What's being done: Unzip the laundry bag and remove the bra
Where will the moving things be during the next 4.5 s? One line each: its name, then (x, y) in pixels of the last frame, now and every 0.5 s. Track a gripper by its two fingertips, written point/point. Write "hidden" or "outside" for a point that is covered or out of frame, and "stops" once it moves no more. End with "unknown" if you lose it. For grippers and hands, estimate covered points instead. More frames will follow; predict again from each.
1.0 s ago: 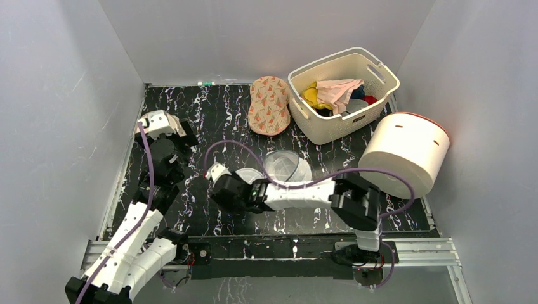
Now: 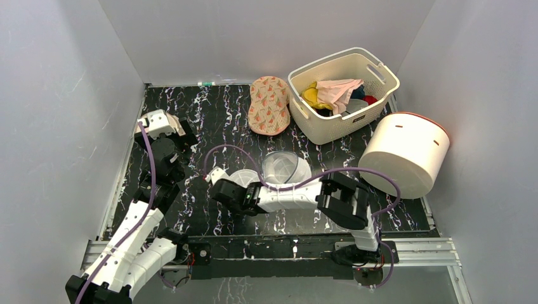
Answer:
round white mesh laundry bag: (274, 172) (256, 184) (268, 180) (272, 184) (269, 184) (267, 185) (219, 189) (191, 202) stops
robot's left gripper: (156, 133)/(183, 124) (156, 133)/(183, 124) (158, 133)/(185, 124) (159, 133)/(186, 125) (162, 133)/(188, 125) (182, 131)/(208, 129) (184, 129)/(210, 129) (178, 127)/(205, 126) (184, 129)/(210, 128) (184, 115)/(211, 115)
robot's right gripper: (231, 204)/(231, 204) (234, 177)/(234, 177) (272, 173)/(272, 173) (287, 184)/(287, 184) (274, 169)/(292, 166) (270, 179)/(287, 179) (208, 192)/(218, 191) (199, 194)/(217, 191) (259, 142)/(281, 137) (325, 108)/(355, 108)

